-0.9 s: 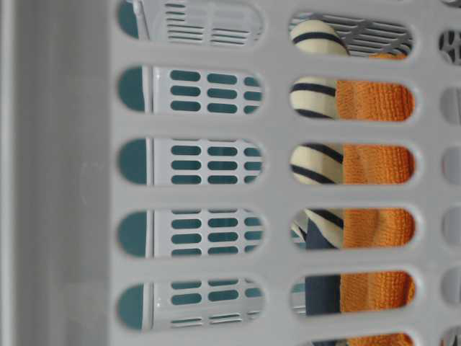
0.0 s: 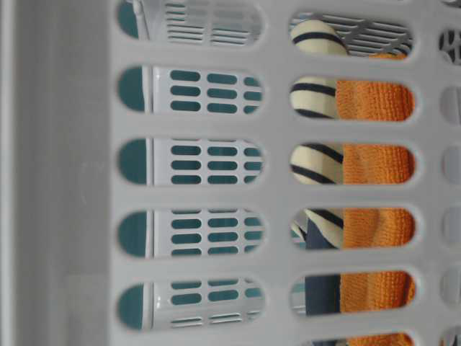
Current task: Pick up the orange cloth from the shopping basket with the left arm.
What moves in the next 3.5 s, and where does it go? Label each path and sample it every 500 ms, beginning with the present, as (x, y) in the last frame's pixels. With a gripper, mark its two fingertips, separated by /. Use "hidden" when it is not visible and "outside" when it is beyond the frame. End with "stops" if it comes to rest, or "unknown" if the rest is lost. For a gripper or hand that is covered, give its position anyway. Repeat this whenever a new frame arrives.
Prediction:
orange cloth: (385, 205) (385, 205) (386, 205) (360, 200) (291, 188) hidden hidden hidden
robot gripper: outside outside outside (372, 205)/(372, 194) (280, 202)/(280, 189) outside outside outside

